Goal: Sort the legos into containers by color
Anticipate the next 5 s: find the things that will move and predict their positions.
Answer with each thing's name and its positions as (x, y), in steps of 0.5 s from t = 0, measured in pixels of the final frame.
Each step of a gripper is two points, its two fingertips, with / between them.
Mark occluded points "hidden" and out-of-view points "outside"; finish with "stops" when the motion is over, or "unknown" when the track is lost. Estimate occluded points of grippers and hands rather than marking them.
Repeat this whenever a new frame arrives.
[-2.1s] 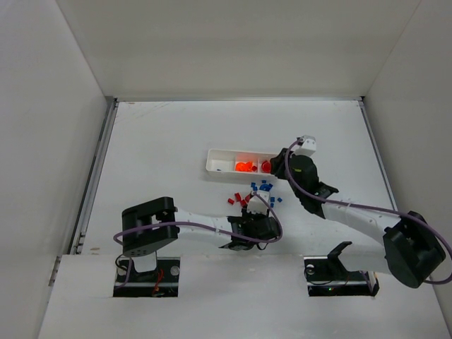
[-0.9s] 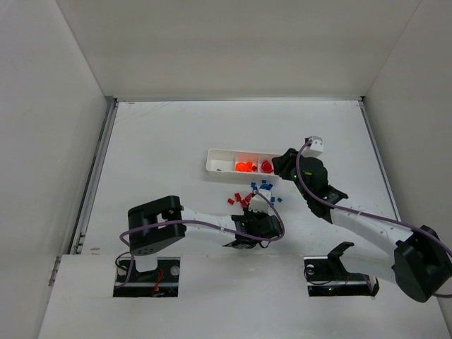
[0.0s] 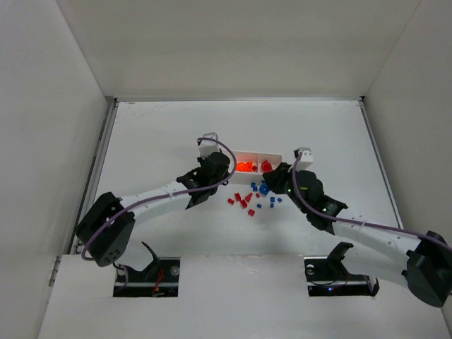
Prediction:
square red brick: (251, 212) hidden hidden hidden hidden hidden (272, 171) stops
robot's left gripper: (220, 165)/(224, 164) (213, 161)/(222, 159) (220, 174)/(230, 173) (212, 183)/(221, 183) (222, 195)/(234, 195) (246, 202)/(258, 205) (250, 204)/(263, 208) (256, 203)/(266, 207) (259, 202)/(264, 204) (258, 204)/(262, 205) (241, 171)/(245, 172)
robot's right gripper: (264, 173)/(268, 174) (250, 195)/(257, 193) (245, 210)/(255, 207) (244, 212)/(251, 210) (250, 198)/(253, 197) (274, 163)/(277, 164) (272, 156)/(279, 157) (276, 159)/(283, 160) stops

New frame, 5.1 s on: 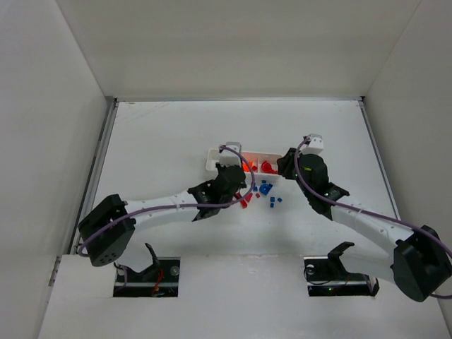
short red brick: hidden (231, 201) (231, 201) hidden hidden hidden hidden (269, 160) hidden hidden hidden
robot's left gripper: (238, 168)/(242, 168) (215, 158)/(221, 157) (209, 161)/(217, 160) (196, 180)/(203, 178) (197, 185)/(204, 183) (218, 190)/(226, 190) (251, 192)/(259, 194) (262, 191)/(271, 194) (268, 186)/(276, 190) (264, 188)/(269, 190) (264, 189)/(268, 190)
robot's right gripper: (278, 159)/(285, 160) (267, 168)/(274, 168) (236, 193)/(242, 191) (226, 200)/(232, 197) (227, 200)/(228, 199) (250, 163)/(251, 163) (267, 159)/(271, 159) (270, 161)/(275, 162) (278, 161)/(283, 162) (287, 155)/(292, 157) (287, 156)/(292, 158)

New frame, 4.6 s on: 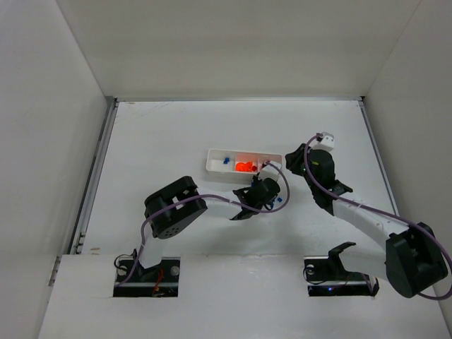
rectangular red brick: hidden (244, 203) (244, 203) (244, 203) hidden hidden hidden (245, 189) hidden (266, 167) (266, 167)
robot's left gripper: (265, 188)/(269, 190) (263, 186)/(267, 188) (224, 155)/(228, 155) (219, 159)/(227, 158) (216, 179)/(224, 178) (214, 189)/(223, 189) (217, 195)/(227, 195) (232, 204)/(241, 205) (256, 216)/(266, 220) (269, 210)/(278, 214) (271, 204)/(275, 205)
robot's right gripper: (287, 155)/(292, 157) (287, 156)/(292, 158) (287, 157)/(291, 158) (258, 180)/(262, 180) (244, 207)/(252, 205) (241, 209)/(249, 207) (242, 204)/(244, 203) (266, 172)/(268, 172) (265, 164)/(274, 165) (280, 164)/(287, 165) (280, 164)/(288, 166)

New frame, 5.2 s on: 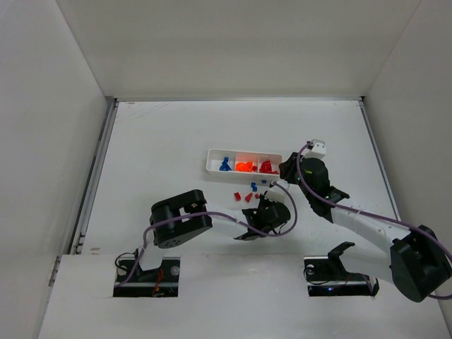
rectangular red brick: (237, 196) (237, 196) (237, 196) (237, 196) hidden hidden hidden (266, 160) hidden (268, 165) (268, 165)
robot's left gripper: (271, 204)/(274, 205) (254, 193)/(258, 194) (221, 164)/(225, 164) (217, 161)/(223, 160) (214, 165)/(221, 164) (211, 182)/(217, 181) (216, 186)/(224, 186) (239, 188)/(249, 189) (247, 188)/(257, 190) (249, 187)/(258, 189) (252, 187)/(258, 188)
robot's right gripper: (280, 164)/(288, 166) (281, 164)/(288, 165) (266, 175)/(270, 175) (241, 193)/(249, 191) (234, 198)/(242, 195) (234, 198)/(238, 197) (240, 181)/(243, 181) (266, 162)/(269, 162) (266, 163)/(273, 164) (271, 165)/(277, 165) (273, 165)/(280, 165)

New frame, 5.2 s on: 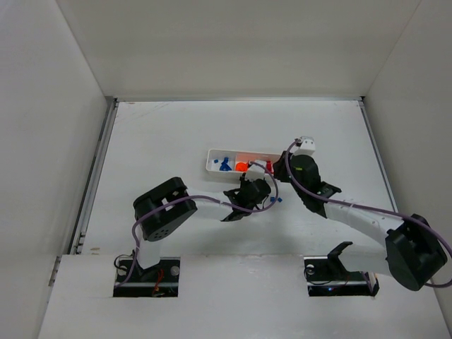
red cone lego: hidden hidden (249, 197) (249, 197) (249, 197) hidden hidden hidden hidden hidden (268, 163)
robot's left gripper: (252, 187)/(257, 189) (254, 189)/(256, 189) (238, 171)/(241, 172) (213, 161)/(216, 160) (213, 160)/(219, 159) (207, 172)/(214, 171) (207, 173)/(214, 172) (211, 182)/(219, 181) (232, 197)/(241, 198) (259, 204)/(268, 207) (270, 204)/(278, 206)
robot's right gripper: (274, 164)/(280, 165) (277, 164)/(283, 165) (277, 164)/(283, 165) (266, 172)/(271, 172) (247, 191)/(256, 189) (240, 199)/(253, 195) (239, 198)/(250, 194) (245, 195)/(248, 194) (266, 163)/(268, 163) (268, 158)/(277, 159) (279, 159)/(288, 161)

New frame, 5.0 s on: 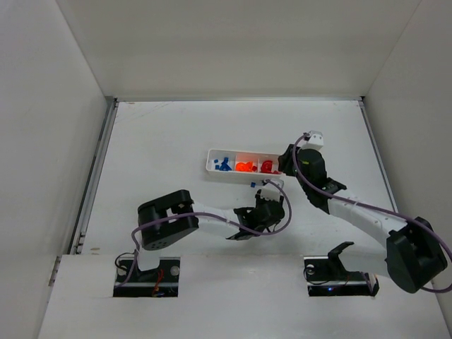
robot's left gripper: (271, 204)/(279, 207) (270, 198)/(277, 200) (269, 200)/(273, 201) (241, 174)/(245, 174) (216, 162)/(220, 161) (213, 163)/(221, 162) (218, 178)/(227, 178) (226, 187)/(234, 187) (228, 192)/(237, 193) (239, 192)/(248, 193) (247, 191)/(255, 193)
robot's right gripper: (279, 157)/(288, 158) (279, 158)/(288, 160) (281, 158)/(290, 160) (281, 159)/(288, 160) (261, 172)/(270, 172) (255, 192)/(263, 190) (255, 198)/(260, 197) (256, 197)/(257, 196) (258, 181)/(259, 180) (270, 164)/(277, 164) (278, 169)/(285, 170)

